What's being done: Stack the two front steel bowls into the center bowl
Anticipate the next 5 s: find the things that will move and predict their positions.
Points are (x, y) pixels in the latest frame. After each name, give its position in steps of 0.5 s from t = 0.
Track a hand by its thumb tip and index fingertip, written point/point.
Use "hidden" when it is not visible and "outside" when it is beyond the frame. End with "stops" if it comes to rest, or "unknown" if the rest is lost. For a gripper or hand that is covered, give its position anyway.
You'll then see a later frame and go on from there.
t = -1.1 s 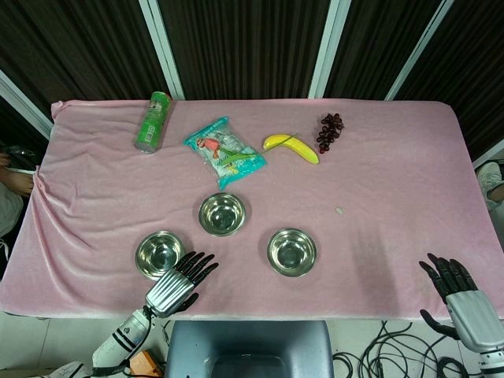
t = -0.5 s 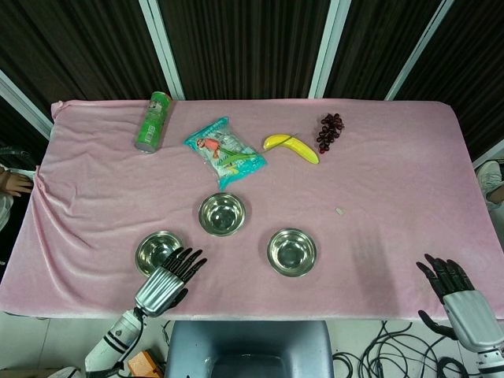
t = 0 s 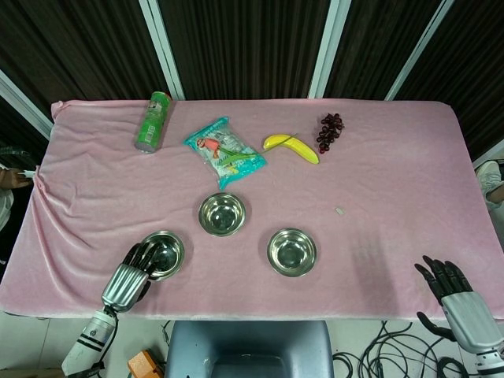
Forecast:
steel bowl: (160, 255) (173, 246) (194, 222) (215, 210) (222, 215) stops
steel bowl: (291, 252) (291, 252) (291, 252) (291, 252) (291, 252) (291, 252) (295, 249) (300, 237) (279, 210) (228, 209) (224, 211)
left robot hand: (150, 282)/(158, 261) (164, 266)/(168, 240) (186, 243)/(187, 219) (204, 232)/(207, 207) (200, 240)/(212, 208) (134, 270)/(142, 235) (111, 279)/(117, 243) (109, 278)/(115, 242) (107, 275)/(112, 238) (102, 272)/(106, 235) (101, 273)/(104, 236)
right robot hand: (417, 313)/(414, 264) (419, 313)/(416, 264) (423, 312)/(422, 263) (428, 311)/(428, 262) (428, 312)/(427, 262) (356, 290)/(341, 249) (311, 273)/(297, 239) (293, 258)/(282, 216) (269, 230)/(260, 186) (218, 229)/(206, 190) (231, 236)/(218, 201)

